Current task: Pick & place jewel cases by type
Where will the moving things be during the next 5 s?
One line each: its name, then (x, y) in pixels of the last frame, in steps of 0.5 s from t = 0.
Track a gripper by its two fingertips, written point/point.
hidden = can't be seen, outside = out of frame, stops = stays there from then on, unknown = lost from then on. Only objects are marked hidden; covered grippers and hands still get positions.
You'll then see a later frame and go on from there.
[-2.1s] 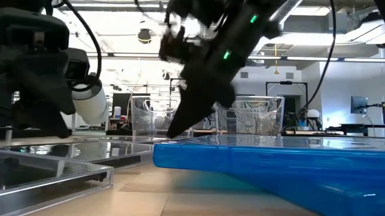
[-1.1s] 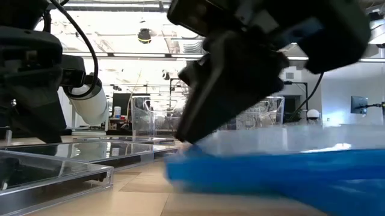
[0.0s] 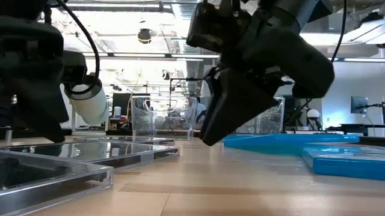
clear jewel case with dark tray: (90, 153) (90, 153) (91, 153) (93, 153) (95, 150) (96, 147) (100, 126) (103, 104) (100, 109) (106, 110) (114, 109)
robot's left gripper: (61, 138)/(62, 119) (36, 150)/(45, 126) (44, 157)/(56, 130) (61, 145)/(69, 116) (72, 131)/(77, 100) (67, 119)/(68, 83) (89, 80)/(88, 40) (94, 82)/(94, 46) (91, 88)/(92, 69) (92, 82)/(92, 75) (92, 80)/(92, 77)
robot's right gripper: (206, 142)/(202, 138) (190, 161)/(185, 156) (172, 165)/(170, 160) (165, 163)/(165, 159) (170, 165)/(170, 160) (175, 165)/(176, 160) (180, 167)/(180, 161) (169, 157)/(171, 153) (169, 158)/(171, 153) (174, 160)/(176, 155) (180, 158)/(182, 153)

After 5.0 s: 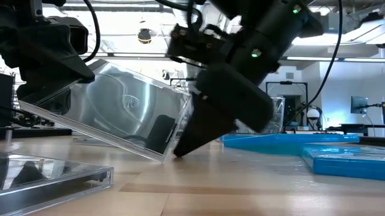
clear jewel case with dark tray: (114, 109) (127, 77) (142, 53) (156, 42) (160, 61) (166, 84) (171, 96) (170, 102) (168, 108) (166, 114) (167, 118)
robot's left gripper: (92, 80)/(92, 77) (101, 58)/(101, 56) (119, 28)/(119, 26) (136, 31)/(136, 31) (142, 57)/(142, 57) (159, 68)/(160, 68) (164, 81)/(164, 80) (159, 85)/(160, 84) (162, 95)/(163, 94) (161, 98)/(165, 94) (158, 100)/(165, 94)
robot's right gripper: (180, 158)/(182, 153) (203, 96)/(203, 92) (236, 69)/(237, 65) (237, 71)/(238, 68) (240, 80)/(241, 75) (245, 83)/(246, 78) (263, 78)/(265, 72) (265, 75)/(266, 69) stops

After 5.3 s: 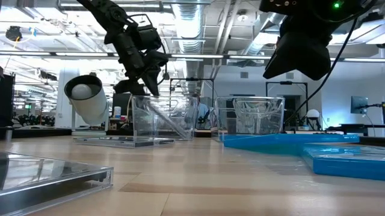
clear jewel case with dark tray: (168, 121) (167, 134) stops
robot's left gripper: (151, 103)/(158, 98) (151, 95)/(157, 90) (121, 60)/(124, 54) (101, 100)/(105, 96) (98, 121)/(104, 116) (100, 134)/(106, 130) (102, 140)/(108, 136) (103, 139)/(106, 133) (98, 139)/(101, 134) (92, 136)/(90, 134) (103, 126)/(104, 127)
robot's right gripper: (265, 75)/(266, 70) (264, 75)/(266, 70) (232, 70)/(233, 65) (180, 67)/(181, 66) (179, 71)/(180, 71) (163, 102)/(167, 101) (164, 117)/(168, 116) (167, 125)/(171, 124) (167, 133)/(171, 132) (168, 139)/(172, 137) (168, 140)/(172, 137)

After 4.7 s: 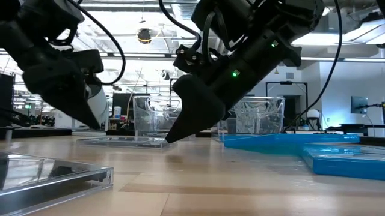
clear jewel case with dark tray: (128, 142) (130, 142) (127, 143) (115, 144) (101, 145) (99, 145) (99, 145) (100, 145) (101, 145) (108, 146) (108, 146)
robot's left gripper: (100, 127)/(99, 126) (102, 134)/(102, 137) (91, 145)/(87, 147) (69, 150)/(59, 153) (75, 125)/(65, 123) (51, 128)/(50, 124) (43, 149)/(44, 148) (55, 149)/(57, 148) (77, 142)/(78, 142) (83, 144)/(84, 143) (76, 125)/(75, 118)
robot's right gripper: (168, 139)/(172, 137) (168, 140)/(172, 138) (170, 142)/(174, 139) (174, 148)/(176, 144) (172, 151)/(173, 148) (170, 143)/(173, 139) (162, 138)/(165, 136) (161, 139)/(164, 137) (164, 142)/(167, 140) (168, 149)/(170, 147) (172, 151)/(174, 148)

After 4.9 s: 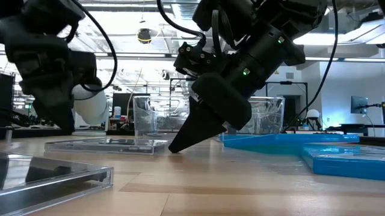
clear jewel case with dark tray: (108, 146) (108, 146) (108, 146) (108, 146) (111, 146) (117, 146) (119, 141) (124, 131) (130, 121) (132, 116) (128, 124)
robot's left gripper: (73, 129)/(72, 123) (66, 141)/(74, 132) (72, 146)/(86, 132) (77, 144)/(93, 128) (78, 151)/(94, 134) (87, 148)/(101, 130) (93, 130)/(105, 108) (101, 111)/(110, 87) (115, 85)/(122, 58) (115, 84)/(121, 55) (109, 94)/(116, 68)

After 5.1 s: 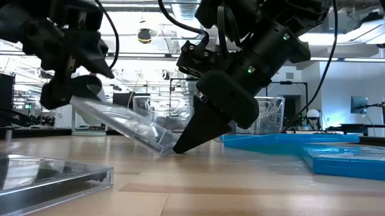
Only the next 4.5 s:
clear jewel case with dark tray: (128, 125) (132, 115) (133, 114) (134, 113) (135, 112) (136, 109) (138, 107) (138, 106) (137, 105) (134, 104)
robot's left gripper: (105, 99)/(113, 74) (116, 85)/(121, 57) (119, 77)/(122, 52) (118, 84)/(122, 60) (117, 83)/(122, 53) (119, 76)/(122, 44) (120, 75)/(122, 43) (122, 69)/(123, 35) (125, 63)/(124, 28) (120, 74)/(120, 41)
robot's right gripper: (175, 154)/(177, 151) (175, 154)/(177, 151) (175, 154)/(177, 151) (174, 154)/(176, 151) (174, 153)/(176, 150) (173, 153)/(175, 150) (172, 152)/(175, 149) (171, 152)/(174, 149) (170, 150)/(172, 147) (168, 149)/(170, 146)

